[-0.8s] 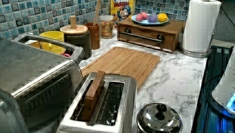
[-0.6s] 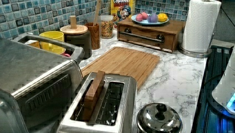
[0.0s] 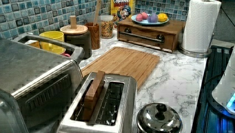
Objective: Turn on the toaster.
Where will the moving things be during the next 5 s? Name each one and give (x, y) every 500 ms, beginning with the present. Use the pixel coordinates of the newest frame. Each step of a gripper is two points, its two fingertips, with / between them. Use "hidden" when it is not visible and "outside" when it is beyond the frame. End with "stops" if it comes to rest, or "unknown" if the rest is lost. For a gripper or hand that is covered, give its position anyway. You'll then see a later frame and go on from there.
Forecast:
black robot gripper: outside outside (134, 15)/(136, 13) (141, 28)/(142, 26) (146, 43)/(147, 42) (141, 50)/(142, 49) (134, 57)/(135, 55) (125, 61)/(126, 59) (116, 65)/(117, 64) (114, 67)/(115, 66) (116, 77)/(117, 75)

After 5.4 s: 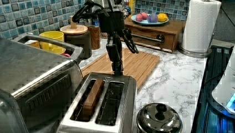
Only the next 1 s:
wooden toast slice: (93, 100) (92, 103) (91, 105)
black robot gripper: (119, 84)/(120, 82) (117, 89)/(118, 87) (116, 92)/(117, 91)

